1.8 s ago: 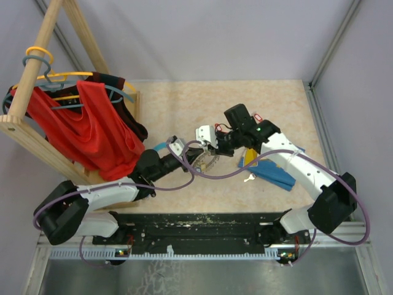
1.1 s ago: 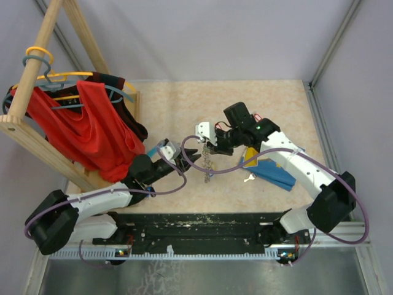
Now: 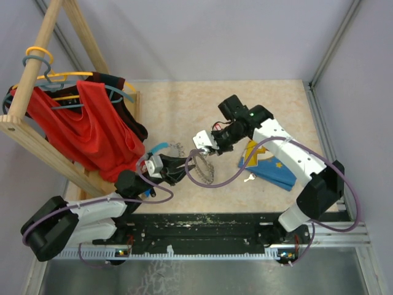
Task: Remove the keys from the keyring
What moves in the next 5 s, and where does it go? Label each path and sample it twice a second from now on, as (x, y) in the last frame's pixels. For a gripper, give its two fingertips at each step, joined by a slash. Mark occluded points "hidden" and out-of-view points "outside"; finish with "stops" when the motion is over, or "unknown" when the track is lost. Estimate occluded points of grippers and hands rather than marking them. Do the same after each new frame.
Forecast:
large metal keyring with small clips: (203, 168) (205, 167) (203, 168) (203, 168) (203, 168) (202, 168) (202, 168) (202, 166) (201, 162) (200, 159) (198, 160)
robot's left gripper: (192, 158)/(195, 164) (194, 160)/(195, 163) (196, 157)/(198, 160) (198, 156)/(200, 159) (199, 157)/(201, 159) (200, 158)/(201, 159) (200, 157)/(200, 157) (200, 153)/(200, 153) (199, 152)/(199, 152) (198, 147)/(198, 147) (197, 150)/(197, 150)
robot's right gripper: (209, 154)/(208, 153) (208, 152)/(207, 151) (208, 151)/(207, 151) (207, 152)/(207, 151) (207, 152)/(206, 151) (206, 152)/(206, 152) (205, 154)/(205, 153) (204, 151)/(203, 150) (206, 149)/(205, 149) (206, 146)/(206, 145) (199, 149)/(199, 148)

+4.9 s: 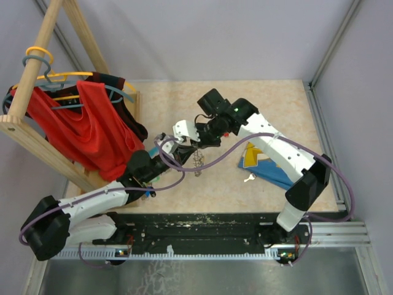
large metal keyring with small clips: (198, 160) (198, 163) (199, 166) (200, 169) (202, 174) (198, 173) (198, 172) (196, 174) (194, 170) stops
robot's left gripper: (197, 148)/(197, 148) (191, 155)/(194, 158) (185, 160)/(189, 166) (190, 167)/(192, 171) (189, 161)/(193, 168) (188, 153)/(197, 173) (193, 151)/(200, 168) (194, 152)/(201, 165) (193, 152)/(199, 162) (193, 153)/(198, 160) (194, 154)/(196, 158)
robot's right gripper: (200, 148)/(200, 147) (199, 150)/(199, 149) (202, 155)/(202, 154) (205, 155)/(204, 154) (204, 154)/(203, 154) (202, 156)/(201, 155) (201, 157)/(200, 156) (200, 156)/(199, 156) (198, 154)/(197, 153) stops

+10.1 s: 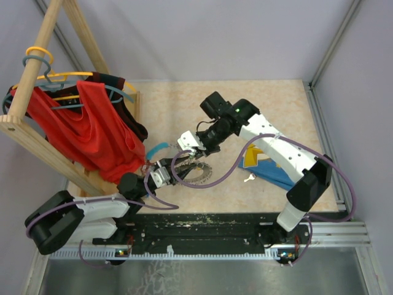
large metal keyring with small clips: (195, 172) (194, 173) (194, 172) (194, 171) (193, 171) (190, 166) stops
robot's left gripper: (192, 156)/(196, 164) (192, 156)/(197, 164) (193, 157)/(196, 162) (193, 157)/(195, 161) (185, 152)/(192, 163) (178, 161)/(182, 166) (188, 163)/(190, 166) (188, 159)/(191, 163) (189, 157)/(191, 160) (189, 157)/(189, 157) (189, 155)/(189, 155)

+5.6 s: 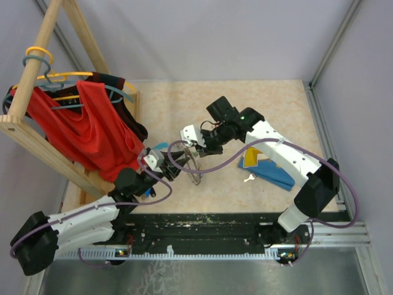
large metal keyring with small clips: (192, 167) (197, 168) (198, 168) (195, 171) (197, 170) (195, 169) (190, 174) (189, 174) (194, 174) (196, 178) (196, 174)
robot's left gripper: (185, 152)/(189, 157) (190, 153)/(197, 165) (196, 152)/(199, 157) (200, 154)/(200, 154) (200, 154)/(200, 154) (195, 152)/(195, 152) (195, 153)/(195, 153) (196, 156)/(196, 156) (196, 156)/(196, 156) (197, 156)/(197, 156) (200, 152)/(201, 156)
robot's right gripper: (200, 156)/(200, 155) (202, 157)/(202, 156) (201, 158)/(201, 157) (202, 158)/(202, 157) (202, 158)/(202, 157) (205, 154)/(203, 146) (203, 156)/(201, 147) (204, 157)/(201, 146) (202, 155)/(201, 149) (202, 155)/(202, 154) (204, 156)/(204, 155)

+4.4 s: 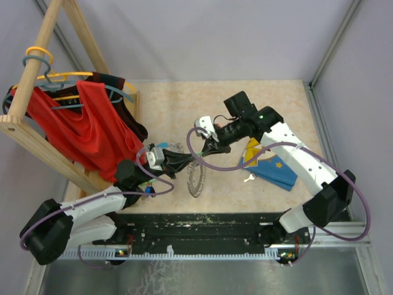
large metal keyring with small clips: (196, 178) (196, 175) (196, 171) (196, 177) (198, 176) (196, 172) (200, 170) (200, 170) (201, 171) (201, 174) (203, 176)
key with green tag: (199, 155) (200, 156) (200, 157) (201, 157) (201, 156) (201, 150) (203, 146) (205, 148) (205, 149) (207, 148) (210, 150)
robot's left gripper: (196, 156)/(196, 156) (199, 152)/(200, 156) (202, 157)/(203, 160) (203, 157)/(204, 159) (204, 159)/(204, 159) (203, 150)/(203, 150) (206, 147)/(206, 147) (206, 149)/(206, 149) (207, 150)/(207, 150) (208, 150)/(208, 150) (212, 151)/(212, 151)
robot's right gripper: (201, 155)/(201, 154) (204, 155)/(204, 155) (204, 156)/(204, 155) (203, 158)/(203, 157) (209, 157)/(206, 145) (212, 163)/(209, 157) (204, 161)/(203, 156) (203, 159)/(202, 155) (201, 159)/(200, 157) (201, 159)/(200, 159) (202, 161)/(202, 161)

